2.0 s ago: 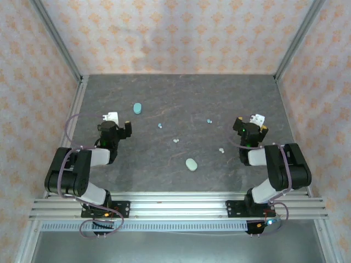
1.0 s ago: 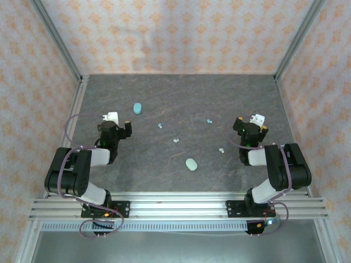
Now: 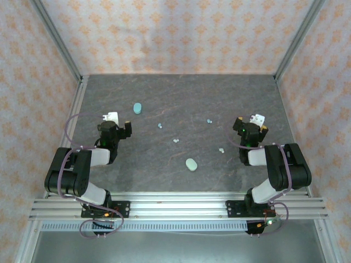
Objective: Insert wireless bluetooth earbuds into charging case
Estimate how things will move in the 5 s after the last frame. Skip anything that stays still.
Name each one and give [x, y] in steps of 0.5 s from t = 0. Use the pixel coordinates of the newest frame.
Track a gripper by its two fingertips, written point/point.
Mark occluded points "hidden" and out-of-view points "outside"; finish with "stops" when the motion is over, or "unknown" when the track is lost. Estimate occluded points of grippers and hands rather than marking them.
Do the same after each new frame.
mint green charging case: [191, 164] [191, 164] [191, 164] [191, 164] [191, 164] [191, 164] [191, 164] [191, 164] hidden hidden [179, 148]
robot's left gripper: [107, 122]/[127, 122] [107, 122]/[127, 122] [107, 112]/[127, 111] [135, 134]/[150, 137] [140, 139]/[155, 142] [135, 136]/[151, 138] [136, 139]/[152, 142] [138, 140]/[153, 144] [134, 138]/[152, 142] [136, 136]/[153, 142] [151, 133]/[161, 149]
robot's right gripper: [240, 121]/[259, 123] [239, 121]/[258, 123] [225, 113]/[245, 111] [187, 148]/[201, 137] [178, 156]/[189, 145] [176, 154]/[182, 147] [177, 157]/[187, 149] [183, 167]/[196, 159] [189, 172]/[199, 165] [191, 171]/[196, 167] [181, 158]/[183, 152]

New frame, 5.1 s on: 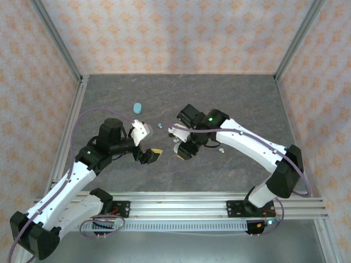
mint green charging case: [179, 148] [178, 146] [175, 146] [176, 148] [177, 149] [177, 149] [176, 147] [176, 146] [177, 146] [177, 145] [173, 135]
robot's left gripper: [153, 134]/[162, 152] [166, 140]/[167, 154] [170, 137]/[170, 152] [169, 138]/[170, 154] [172, 138]/[172, 154] [176, 142]/[174, 159] [177, 142]/[175, 158] [178, 144]/[176, 155] [178, 146]/[177, 154] [178, 147]/[177, 153] [169, 136]/[170, 141]
robot's right gripper: [181, 157]/[183, 151] [181, 155]/[182, 147] [178, 155]/[178, 148] [179, 157]/[179, 149] [180, 157]/[179, 150] [180, 158]/[179, 150] [179, 155]/[178, 147] [179, 156]/[178, 148] [179, 156]/[178, 148] [179, 157]/[178, 145] [181, 147]/[186, 127]

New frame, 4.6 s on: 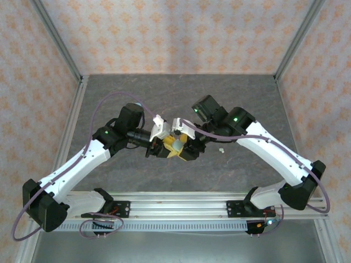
mint green charging case: [177, 145] [172, 132] [170, 125] [170, 122] [170, 120] [171, 120] [172, 122] [173, 123] [174, 122] stops
robot's left gripper: [178, 146]/[177, 152] [169, 133]/[169, 138] [168, 125]/[169, 129] [168, 124]/[169, 129] [168, 122]/[169, 126] [170, 126]/[171, 131] [170, 126]/[171, 131] [172, 126]/[173, 131] [172, 124]/[173, 128] stops
robot's right gripper: [180, 157]/[178, 143] [179, 143]/[185, 124] [172, 134]/[177, 119] [173, 132]/[177, 118] [172, 128]/[176, 116] [177, 110]/[182, 100] [182, 125]/[186, 111] [176, 135]/[179, 118] [178, 128]/[180, 113] [176, 120]/[178, 110] [177, 118]/[178, 116]

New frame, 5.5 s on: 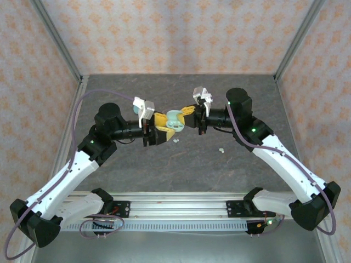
mint green charging case: [175, 121] [176, 122] [177, 122] [177, 124] [173, 125] [167, 124] [163, 127] [159, 131] [157, 133] stops
robot's left gripper: [172, 121]/[174, 131] [171, 118]/[175, 133] [177, 123]/[178, 132] [177, 128]/[178, 134] [174, 128]/[175, 133] [167, 128]/[169, 132] [162, 131]/[164, 135] [158, 136]/[160, 141] [157, 137]/[159, 142] stops
robot's right gripper: [178, 118]/[178, 117] [179, 119]/[180, 118] [179, 119]/[179, 118] [178, 122]/[179, 117] [177, 125]/[180, 113] [182, 103]/[189, 98] [184, 119]/[189, 118] [177, 140]/[181, 137] [173, 141]/[177, 137] [173, 143]/[177, 139] [173, 143]/[175, 140]

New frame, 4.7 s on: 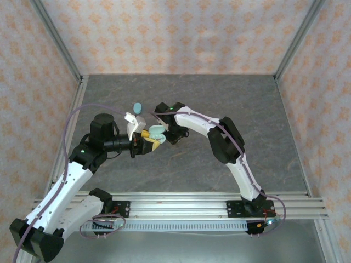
mint green charging case: [157, 134] [156, 135] [156, 135] [160, 126] [168, 122] stops
mint green earbud: hidden [177, 141] [178, 142] [190, 129] [188, 121] [177, 123] hidden hidden hidden hidden hidden
robot's left gripper: [156, 138]/[158, 143] [156, 139]/[158, 144] [156, 139]/[158, 144] [159, 128]/[161, 133] [169, 124]/[171, 129] stops
robot's right gripper: [173, 144]/[177, 140] [173, 144]/[175, 141] [175, 144]/[176, 143] [186, 126]/[186, 126] [188, 119]/[189, 119] [174, 120]/[175, 120] [167, 122]/[168, 122] [166, 125]/[167, 124] [165, 125]/[167, 125] [166, 125]/[169, 125] [165, 125]/[170, 123]

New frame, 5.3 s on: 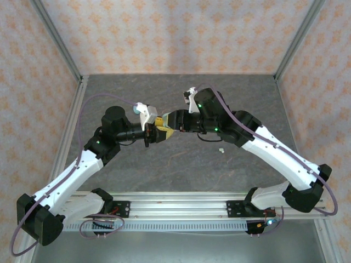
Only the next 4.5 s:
mint green charging case: [171, 122] [171, 121] [169, 122] [168, 124] [169, 126] [167, 128] [166, 130] stops
mint green earbud: hidden [173, 124] [171, 125] [171, 128] [170, 130] [169, 132] stops
robot's left gripper: [171, 124]/[173, 130] [170, 123]/[173, 129] [169, 124]/[171, 130] [168, 127]/[171, 132] [169, 128]/[171, 133] [166, 132]/[169, 137] stops
robot's right gripper: [166, 124]/[172, 122] [184, 119]/[190, 118] [214, 137]/[221, 139] [225, 144]/[227, 145] [225, 148]/[226, 149] [223, 153]/[225, 154] [218, 152]/[220, 153] [225, 149]/[225, 149] [220, 153]/[221, 153] [218, 146]/[219, 147]

